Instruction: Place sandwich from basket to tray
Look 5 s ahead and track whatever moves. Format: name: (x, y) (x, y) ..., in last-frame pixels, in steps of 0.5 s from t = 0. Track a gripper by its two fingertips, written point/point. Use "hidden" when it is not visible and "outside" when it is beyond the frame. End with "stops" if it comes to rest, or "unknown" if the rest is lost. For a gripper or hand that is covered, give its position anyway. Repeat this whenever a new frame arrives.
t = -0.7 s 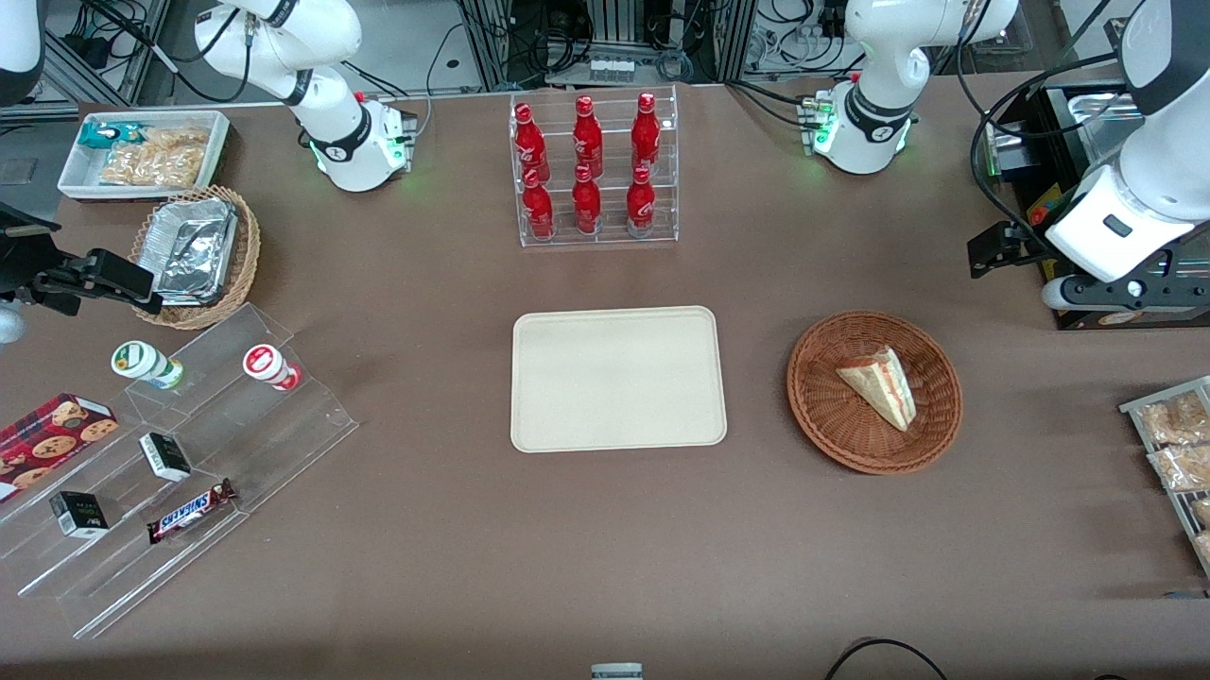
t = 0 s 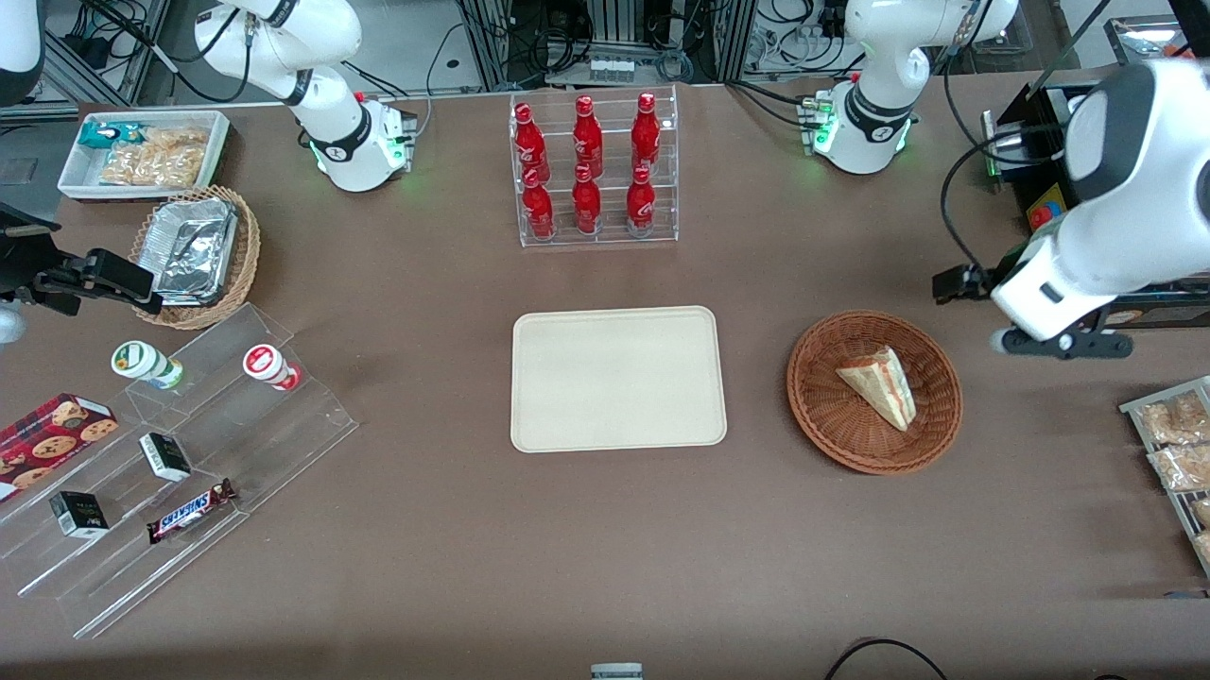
triangular sandwich: (879, 385) (879, 385) (879, 385) (879, 385) (879, 388) (876, 400) (770, 404) (667, 400) (622, 392) stops
gripper: (943, 296)/(1012, 298) (898, 350)/(956, 344) (877, 373)/(921, 350) (874, 390)/(902, 354) (867, 391)/(882, 364) (873, 384)/(881, 379) (771, 383)/(779, 380) (657, 372)/(666, 370) (613, 368)/(621, 366) (595, 378)/(639, 370) (687, 362)/(743, 341)

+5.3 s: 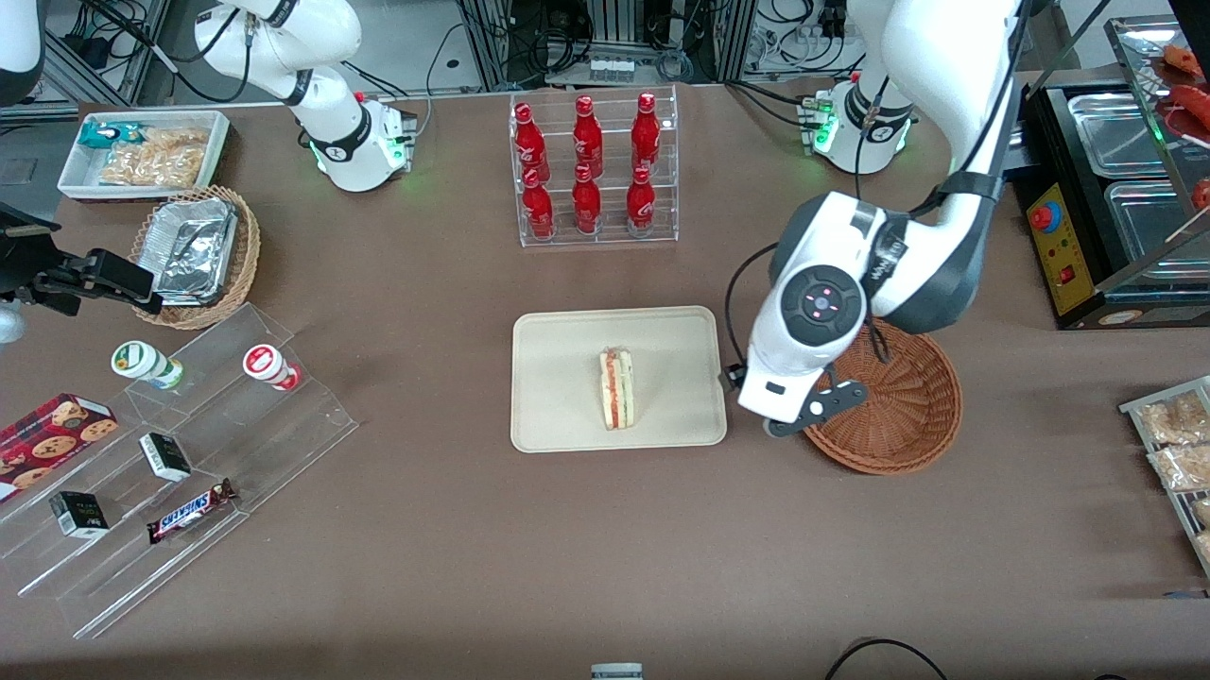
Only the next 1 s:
gripper: (740, 381)/(795, 356) (817, 365)/(875, 342) (905, 303)/(973, 294)

